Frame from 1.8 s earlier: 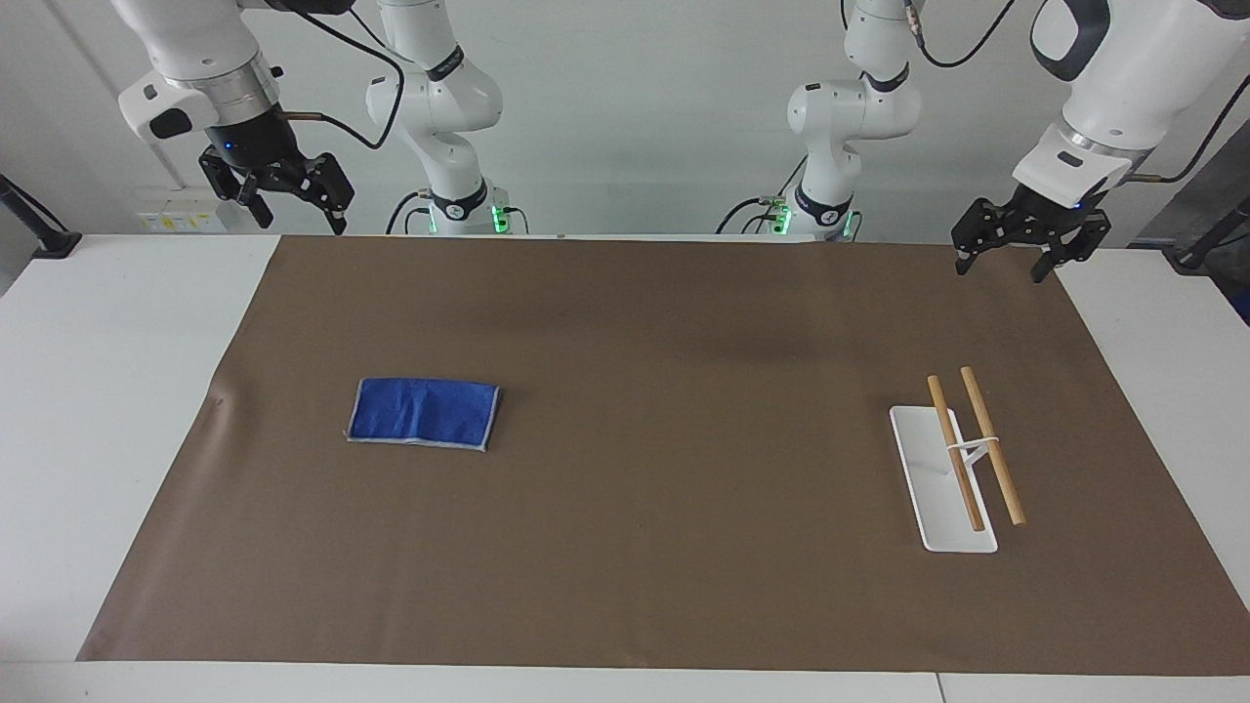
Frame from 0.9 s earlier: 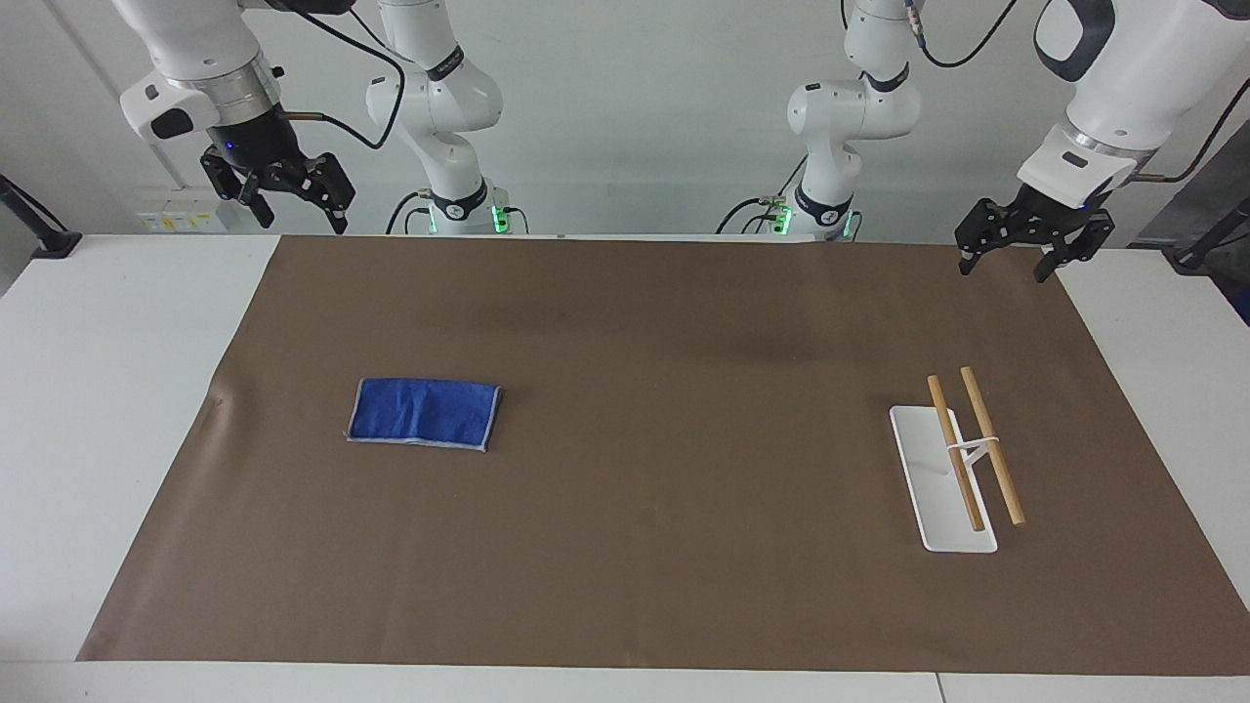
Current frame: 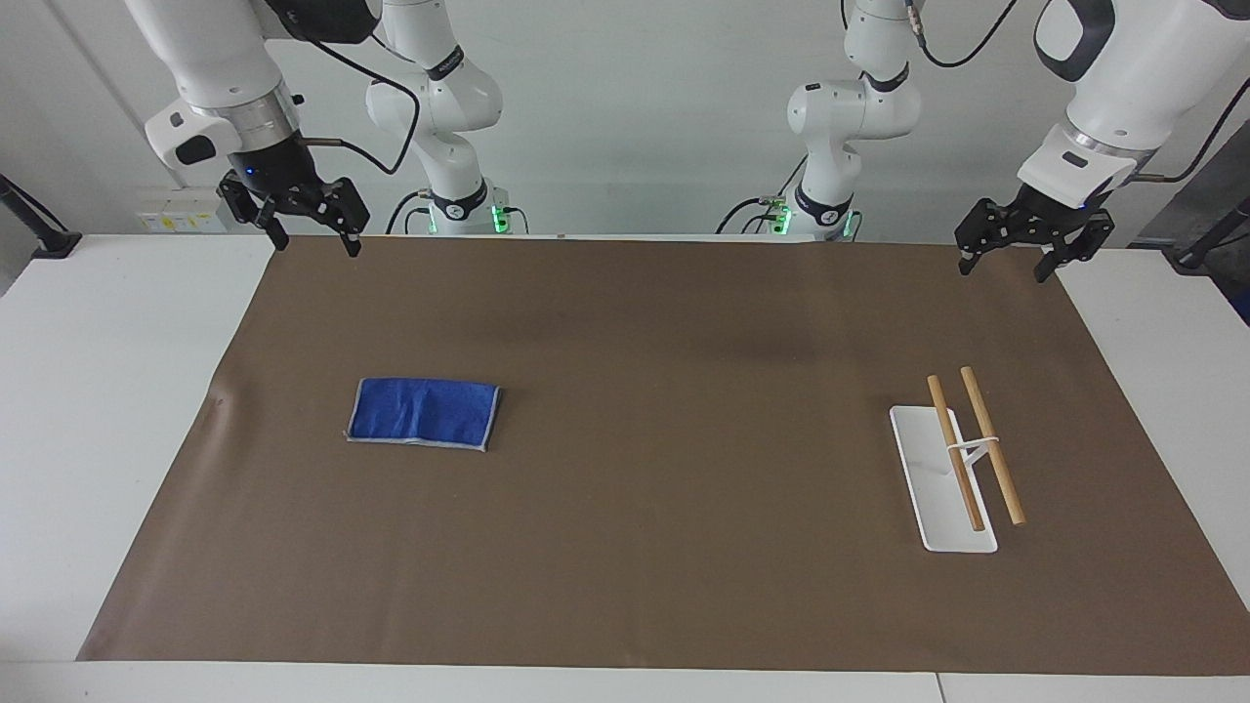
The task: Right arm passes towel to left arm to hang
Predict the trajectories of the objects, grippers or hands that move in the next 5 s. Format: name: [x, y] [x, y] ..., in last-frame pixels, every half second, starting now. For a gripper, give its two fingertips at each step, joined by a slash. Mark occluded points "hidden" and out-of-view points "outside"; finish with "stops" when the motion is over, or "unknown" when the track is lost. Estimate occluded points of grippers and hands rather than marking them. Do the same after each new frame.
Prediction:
blue towel: [424, 412] [424, 412] [424, 412] [424, 412] [424, 412] [424, 412] [426, 417] [443, 414] [521, 391] [598, 368] [673, 343]
robot's left gripper: [968, 270]/[1038, 276] [968, 270]/[1038, 276] [968, 270]/[1038, 276] [968, 270]/[1038, 276] [968, 270]/[1038, 276] [968, 270]/[1038, 276] [968, 270]/[1038, 276] [968, 270]/[1038, 276] [968, 270]/[1038, 276] [961, 271]/[1031, 277] [859, 302]/[913, 301]
robot's right gripper: [327, 304]/[391, 308] [374, 379]/[429, 382] [391, 410]/[444, 412] [405, 423]/[457, 424] [389, 424]/[441, 425] [394, 422]/[445, 424] [408, 424]/[433, 424] [432, 415]/[434, 415] [477, 394]/[480, 394] [606, 356]/[608, 355] [700, 325]/[701, 324]

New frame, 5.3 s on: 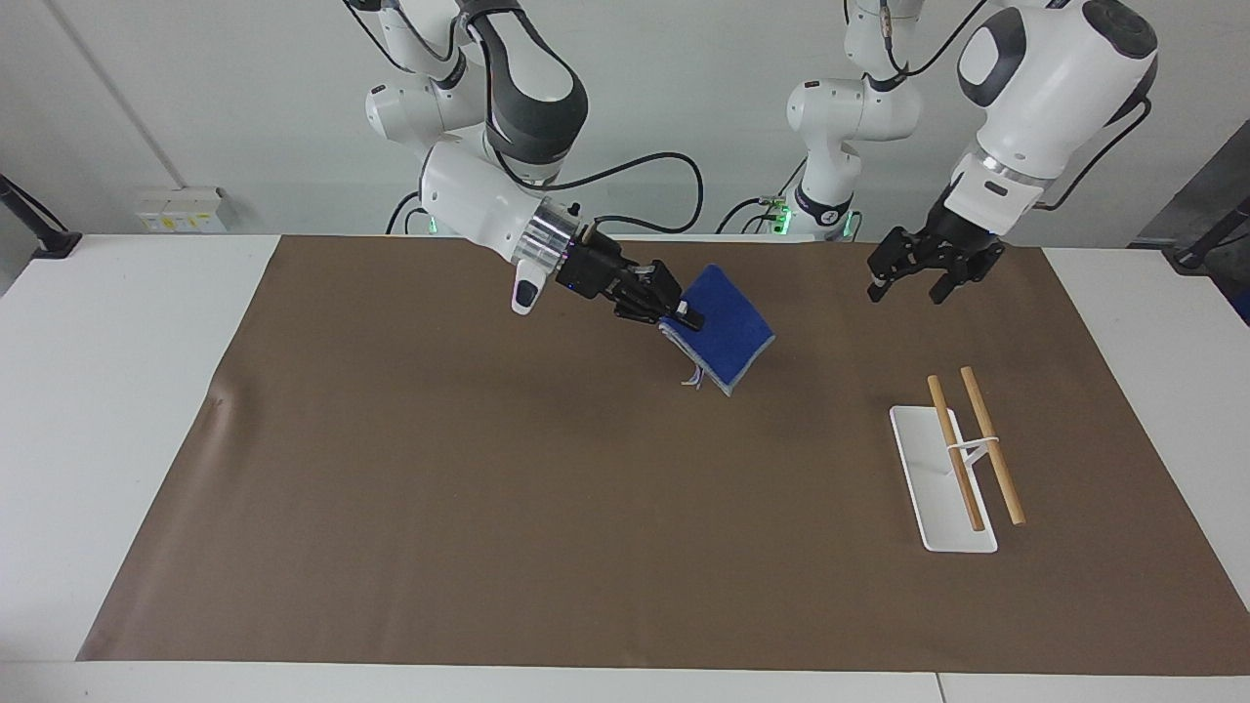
blue towel: [717, 328] [721, 328] [729, 324] [731, 326] [739, 333] [774, 360] [808, 381] [906, 426] [975, 429] [969, 429] [953, 432]
robot's left gripper: [824, 314]/[864, 310] [758, 324]/[773, 313] [743, 341]/[746, 330] [750, 346]/[750, 346] [761, 351]/[761, 351] [797, 368]/[797, 367] [868, 417]/[868, 416] [991, 433]/[990, 432] [1044, 432]/[1043, 432] [1058, 430]/[1033, 422] [1113, 426]/[1052, 409]
robot's right gripper: [700, 326]/[701, 325] [706, 323]/[707, 322] [707, 325]/[708, 324] [712, 324]/[713, 323] [703, 331]/[711, 326] [618, 373]/[661, 352] [495, 401]/[552, 389] [424, 361]/[487, 355] [349, 317]/[416, 318] [277, 258]/[345, 262] [271, 256]/[339, 262]

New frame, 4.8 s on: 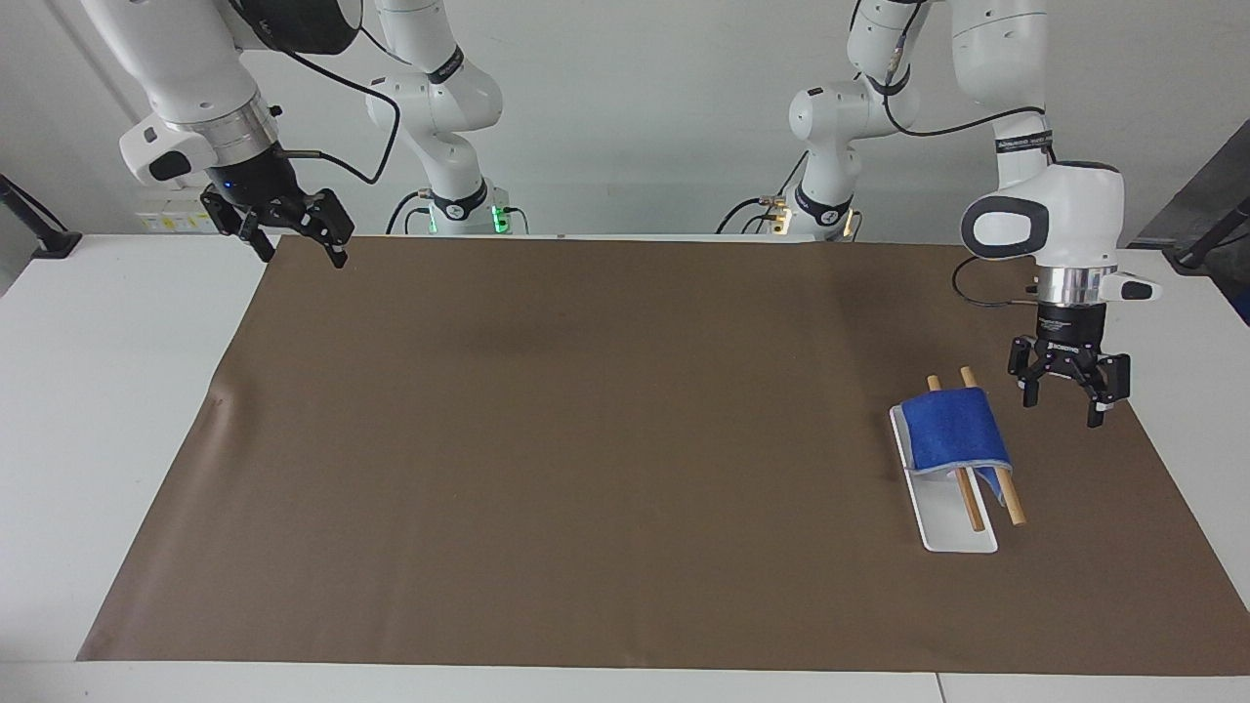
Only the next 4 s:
robot's left gripper: [1095, 425]/[1037, 408] [1085, 436]/[1045, 418] [956, 435]/[978, 430] [948, 408]/[1013, 418] [981, 327]/[1062, 335] [964, 264]/[1038, 273] [946, 259]/[1017, 267] [954, 259]/[1024, 266] [956, 259]/[1026, 265]

